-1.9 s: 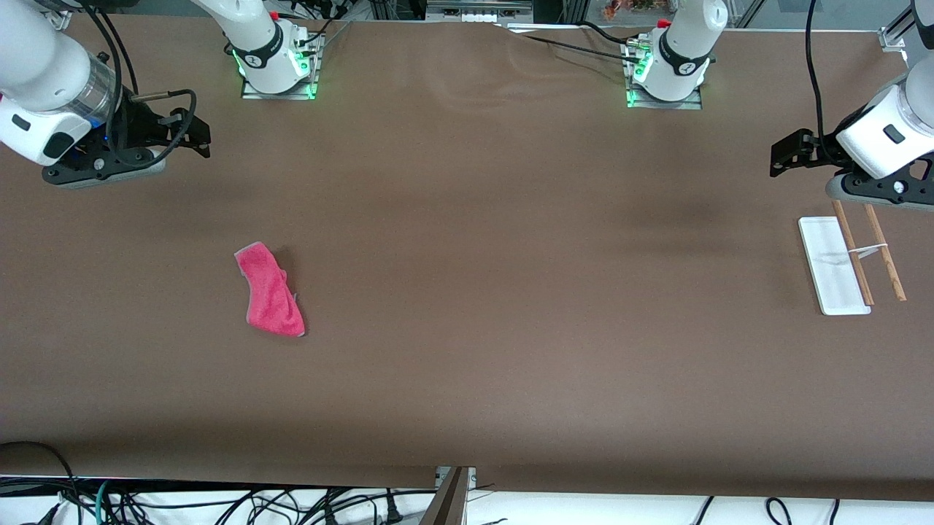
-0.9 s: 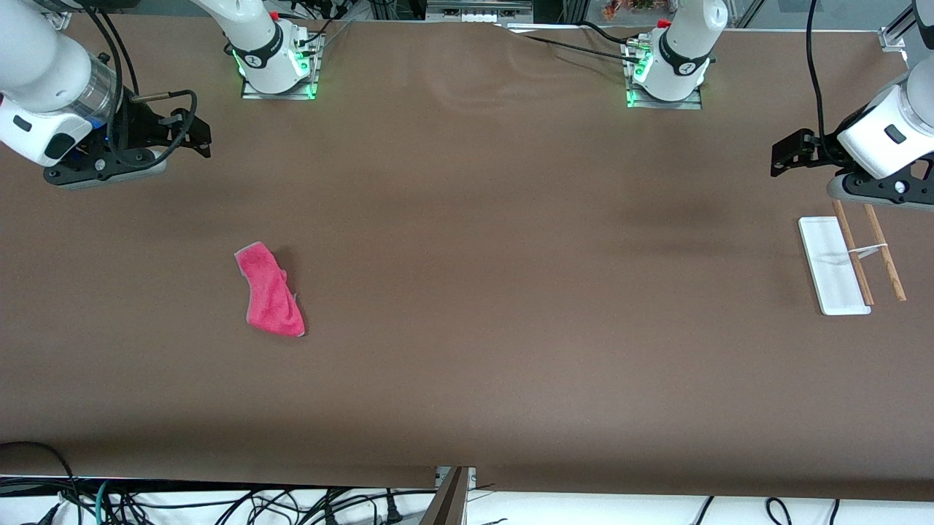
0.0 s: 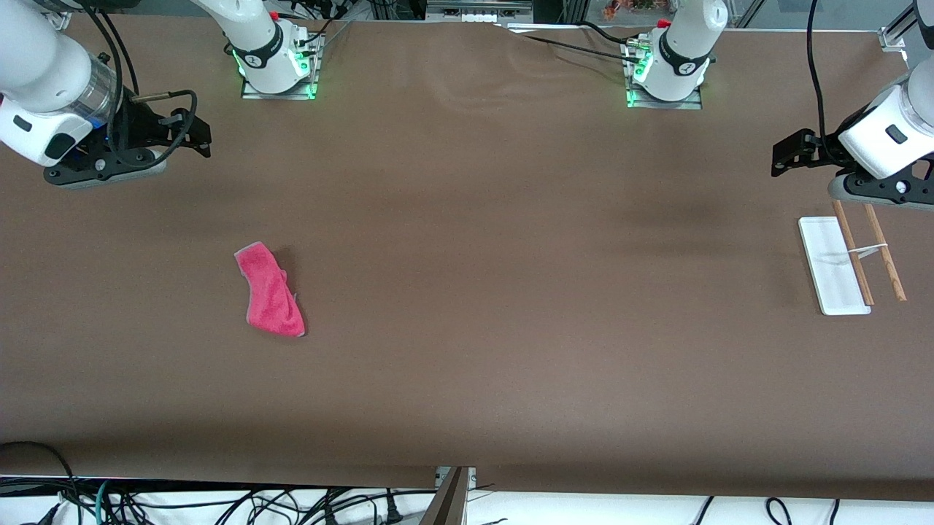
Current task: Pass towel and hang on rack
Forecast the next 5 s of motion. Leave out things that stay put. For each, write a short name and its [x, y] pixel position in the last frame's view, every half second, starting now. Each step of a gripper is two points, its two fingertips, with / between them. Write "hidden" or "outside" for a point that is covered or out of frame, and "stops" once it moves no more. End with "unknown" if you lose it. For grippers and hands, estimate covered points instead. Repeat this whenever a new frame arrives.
pink towel: [270, 292] [270, 292] [270, 292] [270, 292] [270, 292] [270, 292] [270, 292] [270, 292] [271, 293] [274, 292] [299, 274]
robot's right gripper: [148, 163]/[205, 153] [149, 165]/[205, 155] [153, 202]/[203, 197] [181, 232]/[222, 233] [218, 258]/[253, 260] [227, 257]/[256, 259] [228, 253]/[251, 255] [235, 256]/[258, 257] [247, 257]/[250, 257] [250, 256]/[250, 256] [266, 245]/[267, 245]

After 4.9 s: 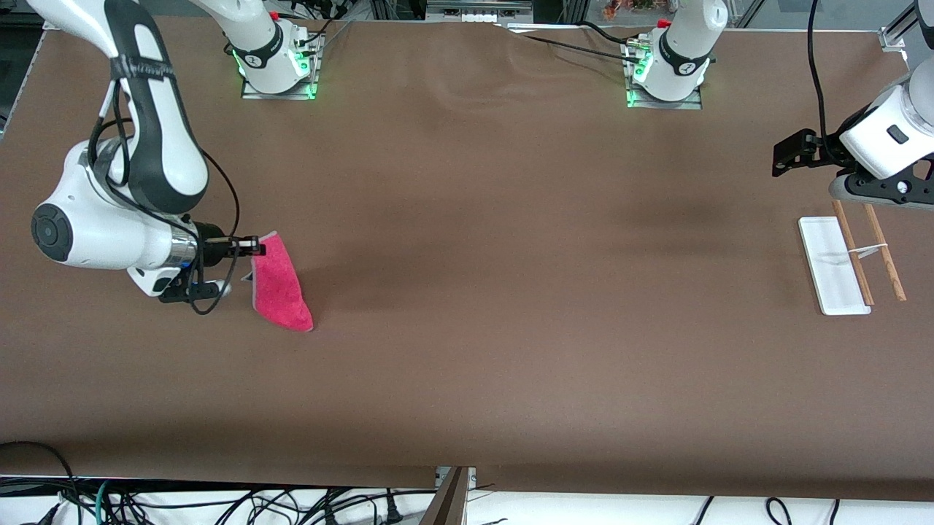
pink towel: [279, 286] [359, 240] [438, 195] [508, 159] [536, 153] [541, 151] [539, 152] [538, 152] [541, 161] [580, 202] [688, 219]
robot's left gripper: [776, 170]/[835, 178] [765, 171]/[823, 180] [712, 155]/[756, 177] [666, 155]/[684, 199] [620, 165]/[619, 215] [554, 169]/[554, 217] [537, 163]/[537, 210] [528, 178]/[528, 194] [532, 189]/[532, 190] [563, 198]/[563, 200] [670, 213]/[670, 215]
robot's right gripper: [261, 250]/[262, 250] [296, 215]/[297, 215] [413, 143]/[414, 143] [519, 114]/[520, 114] [540, 111]/[541, 111] [547, 107]/[548, 107] [547, 109]/[548, 110] [548, 110]/[549, 110] [535, 108]/[558, 119] [490, 130]/[528, 156] [399, 160]/[442, 176]

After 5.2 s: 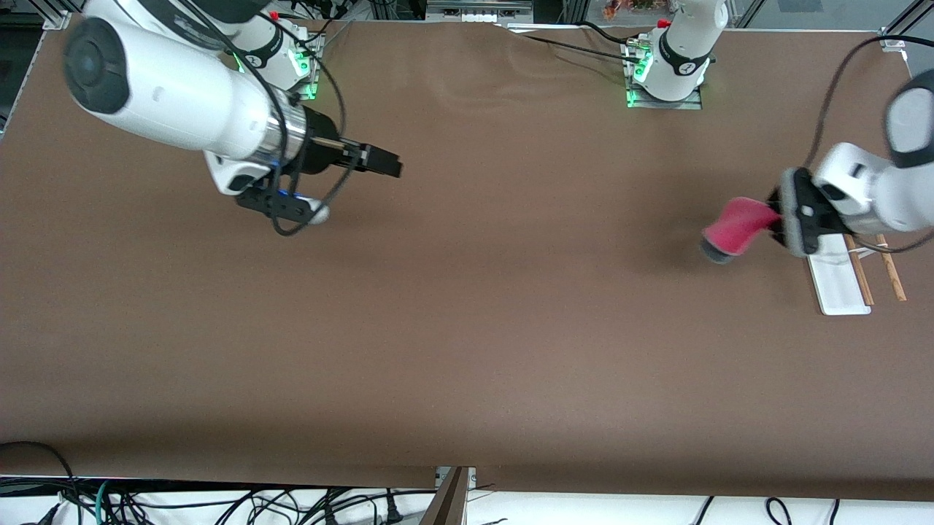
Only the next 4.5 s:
pink towel: [738, 227] [857, 233] [875, 239] [873, 239] stops
robot's left gripper: [758, 222]/[759, 223] [881, 221]/[881, 222] [918, 229]/[919, 230] [909, 232]/[911, 235] [908, 220]/[927, 248] [924, 222]/outside [906, 208]/outside [822, 216]/[865, 245] [759, 210]/[818, 216] [770, 190]/[826, 191]
robot's right gripper: [348, 162]/[395, 170] [212, 176]/[267, 172] [174, 177]/[232, 173] [173, 184]/[231, 179] [159, 189]/[216, 183] stops

